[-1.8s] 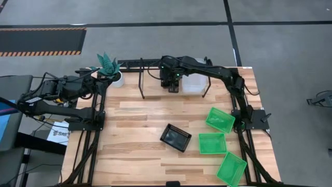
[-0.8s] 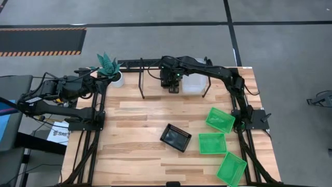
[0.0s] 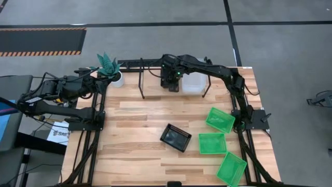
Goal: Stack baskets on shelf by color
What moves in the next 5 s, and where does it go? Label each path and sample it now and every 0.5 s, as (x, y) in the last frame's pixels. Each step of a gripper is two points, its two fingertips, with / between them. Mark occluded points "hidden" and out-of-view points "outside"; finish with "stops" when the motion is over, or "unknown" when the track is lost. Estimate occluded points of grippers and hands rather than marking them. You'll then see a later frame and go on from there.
black plastic basket: (175, 138) (175, 138) (175, 138) (175, 138) (171, 130) (166, 123) (168, 75) (170, 68) (171, 71) stops
robot's left gripper: (109, 78)/(113, 79) (110, 80)/(113, 82) (111, 83)/(114, 86) (109, 83)/(114, 86) (109, 83)/(114, 86) (109, 83)/(114, 86) (109, 83)/(114, 86) stops
robot's right gripper: (169, 82)/(169, 79) (182, 119)/(181, 116) (201, 149)/(199, 145) (193, 150)/(189, 143) (191, 146)/(187, 141) (181, 138)/(181, 138) (167, 85)/(167, 85) (168, 82)/(168, 82) (172, 82)/(172, 81) (172, 84)/(172, 81) (171, 82)/(172, 77)

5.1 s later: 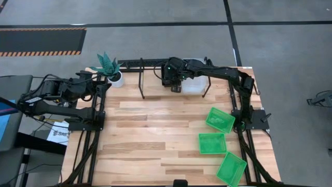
green plastic basket: (220, 120) (220, 120) (220, 120) (220, 120) (220, 120) (221, 120) (211, 116) (167, 102) (148, 74) (150, 74) (153, 73)
robot's right gripper: (171, 81)/(172, 76) (178, 88)/(179, 83) (182, 108)/(184, 103) (201, 108)/(203, 105) (205, 114)/(211, 113) (206, 116)/(211, 115) (202, 118)/(202, 117) (164, 103)/(164, 103) (150, 83)/(150, 83) (152, 83)/(152, 83) (154, 84)/(154, 84)

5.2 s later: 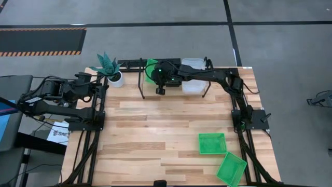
green plastic basket: (213, 143) (213, 143) (213, 143) (213, 143) (213, 143) (207, 138) (178, 109) (158, 81) (153, 63) (153, 70) (154, 71)
robot's right gripper: (153, 82)/(153, 81) (154, 83)/(154, 79) (172, 93)/(176, 88) (195, 131)/(202, 127) (198, 144)/(205, 141) (198, 144)/(198, 143) (171, 124)/(171, 124) (154, 77)/(154, 77) (151, 73)/(151, 73) (151, 80)/(151, 79) (154, 81)/(154, 81)

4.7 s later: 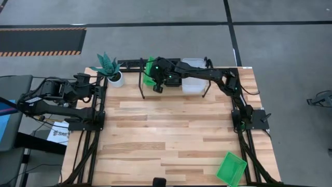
green plastic basket: (231, 169) (231, 169) (231, 169) (231, 169) (231, 169) (231, 169) (230, 170) (222, 171) (222, 171) stops
robot's right gripper: (152, 80)/(152, 80) (154, 81)/(154, 81) (155, 81)/(156, 77) (171, 92)/(176, 85) (204, 135)/(210, 129) (234, 168)/(239, 161) outside/(232, 186) outside/(229, 180) (222, 186)/(224, 177) outside/(221, 180) outside/(222, 179)

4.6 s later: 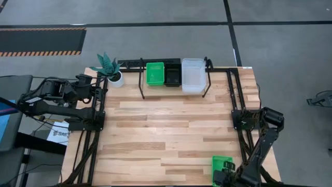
green plastic basket: (222, 171) (220, 169) (218, 166) (208, 150) (186, 116) (163, 81) (155, 69) (156, 70) (155, 72) stops
robot's left gripper: (102, 88)/(108, 90) (102, 88)/(108, 90) (102, 88)/(108, 90) (101, 88)/(108, 89) (101, 86)/(107, 87) (100, 84)/(106, 85) (99, 83)/(106, 84) (99, 83)/(105, 83) (99, 83)/(105, 83) (99, 84)/(106, 84) (107, 82)/(112, 86)
robot's right gripper: outside/(221, 179) outside/(222, 179) outside/(223, 183) (210, 163)/(210, 163) (172, 109)/(172, 108) (156, 84)/(156, 84) (155, 80)/(155, 79) (155, 81)/(155, 79) (155, 82)/(155, 76) (166, 68)/(167, 61) (220, 73)/(222, 65)

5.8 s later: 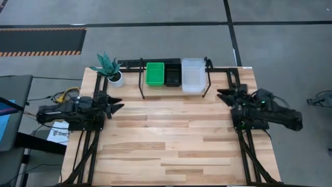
robot's right gripper: (217, 95)/(217, 90) (208, 103)/(208, 99) (206, 107)/(206, 102) stops

